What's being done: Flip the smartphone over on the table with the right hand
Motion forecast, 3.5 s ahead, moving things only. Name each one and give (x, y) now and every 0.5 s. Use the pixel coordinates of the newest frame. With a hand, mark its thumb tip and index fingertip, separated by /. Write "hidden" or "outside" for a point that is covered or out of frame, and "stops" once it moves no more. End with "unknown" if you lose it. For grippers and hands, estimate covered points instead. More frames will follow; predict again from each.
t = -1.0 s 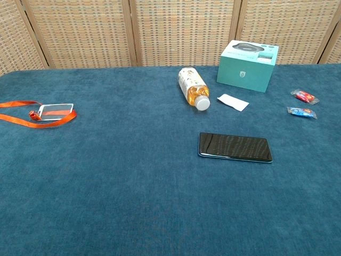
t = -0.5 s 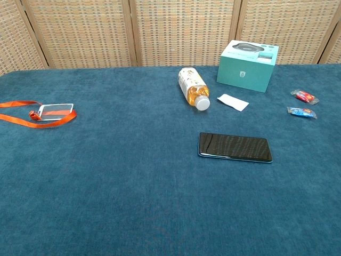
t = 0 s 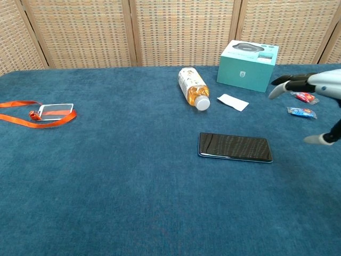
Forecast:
light blue smartphone: (235, 147) (235, 147) (235, 147) (236, 146) (234, 137) (231, 121) (227, 121) (227, 121)
right robot hand: (305, 140)/(270, 97) (255, 157)/(224, 121) (244, 166)/(216, 133) (242, 162)/(219, 133) (241, 145)/(221, 124) (238, 114)/(225, 107) (238, 104)/(226, 91) (282, 92)/(260, 41)

